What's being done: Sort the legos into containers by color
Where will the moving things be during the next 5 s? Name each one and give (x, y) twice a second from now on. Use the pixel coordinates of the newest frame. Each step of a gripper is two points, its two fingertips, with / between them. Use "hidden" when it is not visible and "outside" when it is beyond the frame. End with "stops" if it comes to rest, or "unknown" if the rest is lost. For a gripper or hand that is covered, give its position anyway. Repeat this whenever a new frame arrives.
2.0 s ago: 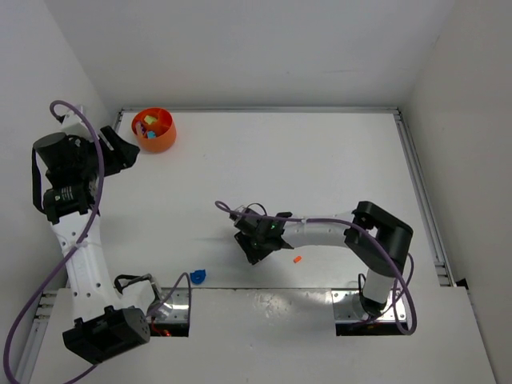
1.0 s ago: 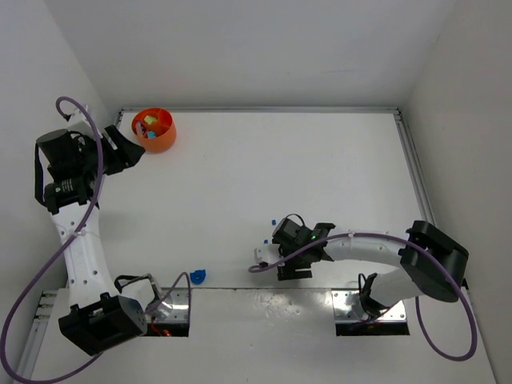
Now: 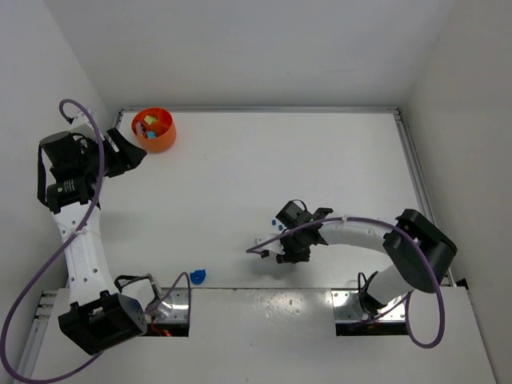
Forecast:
small orange lego: hidden hidden hidden hidden (211, 182) (196, 183) (190, 174) hidden hidden hidden (166, 153)
robot's left gripper: (128, 156)/(144, 151) (130, 157)/(146, 151) (131, 157)/(147, 151) (144, 167)/(158, 163) (186, 185)/(190, 178) (188, 175)/(188, 160) (190, 179)/(188, 163) (190, 175)/(187, 163) (187, 170)/(186, 169) (185, 174)/(185, 172) (172, 152)/(172, 151)
robot's right gripper: (293, 262)/(291, 253) (296, 261)/(294, 253) (296, 257)/(295, 254) (284, 249)/(283, 247) (208, 178)/(209, 176) (193, 178)/(193, 177) (187, 170)/(188, 169) (183, 169)/(184, 168) (183, 172)/(184, 171) (180, 178)/(185, 170) (197, 175)/(202, 162)

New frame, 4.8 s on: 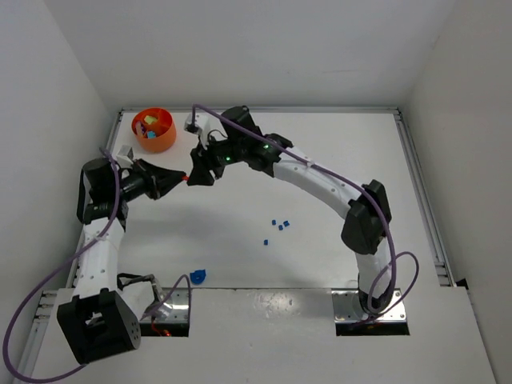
small orange lego: (185, 178) (142, 121) (127, 112) (128, 108) (137, 110) (141, 113) hidden hidden hidden hidden hidden
robot's left gripper: (184, 174)/(184, 173) (138, 113)/(139, 113) (116, 107)/(117, 106) (128, 102)/(129, 101) (133, 108)/(134, 107) (140, 112)/(142, 111) (140, 109)/(145, 107) (95, 94)/(106, 88) (97, 130)/(120, 129) (119, 154)/(137, 149) (121, 154)/(137, 148)
robot's right gripper: (188, 181)/(192, 171) (219, 180)/(224, 166) (232, 188)/(236, 175) (236, 191)/(241, 179) (239, 190)/(245, 179) (239, 193)/(245, 184) (239, 195)/(245, 185) (237, 238)/(238, 224) (212, 272)/(209, 257) (201, 278)/(200, 265) (196, 282)/(196, 274)

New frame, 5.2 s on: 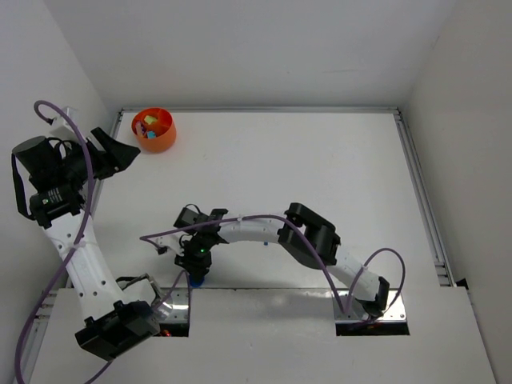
large rounded blue lego: (196, 279) (213, 259) (212, 194) (194, 177) (182, 148) (169, 119) (171, 103) hidden hidden hidden hidden
robot's left gripper: (121, 154)/(138, 148) (126, 158)/(142, 152) (167, 175)/(178, 170) (187, 178)/(194, 175) (193, 175)/(193, 175) (168, 128)/(169, 127) (166, 98)/(167, 98) (161, 102)/(161, 102) (162, 108)/(162, 108) (162, 112)/(165, 112) (154, 112)/(164, 112)
robot's right gripper: (195, 279)/(195, 275) (220, 256)/(221, 251) (207, 187)/(209, 182) (196, 180)/(198, 175) (195, 181)/(197, 176) (212, 168)/(222, 151) (234, 172)/(244, 156) (240, 170)/(251, 156) (239, 173)/(250, 160) stops

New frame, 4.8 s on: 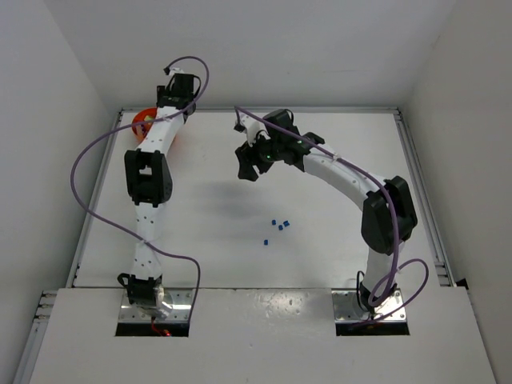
small blue lego: (286, 223) (286, 223) hidden hidden hidden hidden hidden hidden hidden (237, 191) (231, 183)
robot's left gripper: (156, 112)/(165, 112) (154, 94)/(169, 93) (160, 119)/(182, 120) (183, 134)/(201, 140) (183, 134)/(201, 141) (188, 138)/(205, 142) (184, 141)/(201, 144) (185, 144)/(201, 147) (204, 188)/(213, 186) (217, 187)/(221, 182) (223, 188)/(226, 181)
robot's right gripper: (240, 175)/(250, 163) (261, 195)/(270, 184) (281, 225)/(287, 213) (298, 234)/(297, 218) (296, 232)/(292, 218) (293, 235)/(289, 222) (287, 227)/(283, 218) (285, 225)/(284, 223) (266, 210)/(266, 207) (237, 191)/(237, 189) (232, 183)/(231, 181)

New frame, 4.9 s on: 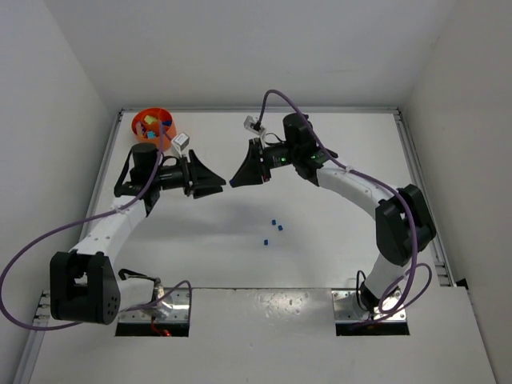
small blue lego: (231, 183) (229, 185) hidden (228, 188) (224, 164) hidden hidden hidden hidden hidden hidden
robot's left gripper: (223, 188)/(226, 181) (225, 188)/(228, 180) (228, 184)/(229, 181) (228, 182)/(228, 182) (221, 157)/(221, 157) (186, 112)/(186, 112) (168, 101)/(168, 101) (157, 109)/(157, 109) (157, 110)/(158, 110) (159, 106)/(168, 106) (162, 104)/(181, 105)
robot's right gripper: (232, 183)/(231, 181) (230, 184)/(229, 182) (226, 188)/(226, 186) (227, 190)/(227, 183) (247, 185)/(248, 173) (258, 192)/(260, 180) (261, 198)/(263, 185) (261, 198)/(264, 186) (261, 198)/(264, 186) (264, 203)/(266, 195) (273, 247)/(272, 232)

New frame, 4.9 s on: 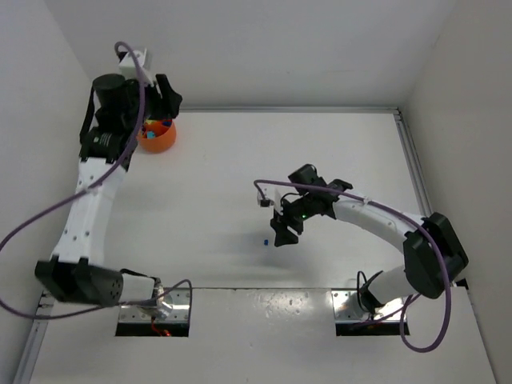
robot's left gripper: (162, 96)/(181, 97) (170, 140)/(188, 138) (168, 138)/(187, 137) (167, 141)/(185, 139) (168, 142)/(186, 140) (183, 166)/(197, 162) (211, 188)/(216, 181) (213, 188)/(215, 177) (213, 185)/(213, 174) (211, 180)/(210, 174) (212, 182)/(211, 180)
robot's right gripper: (274, 244)/(275, 230) (269, 255)/(269, 239) (264, 249)/(265, 237) (261, 245)/(262, 235) (265, 243)/(265, 238) (263, 237)/(263, 234) (217, 192)/(218, 189) (214, 185)/(215, 182) (210, 182)/(211, 180) (205, 179)/(206, 177) (200, 186)/(204, 178)

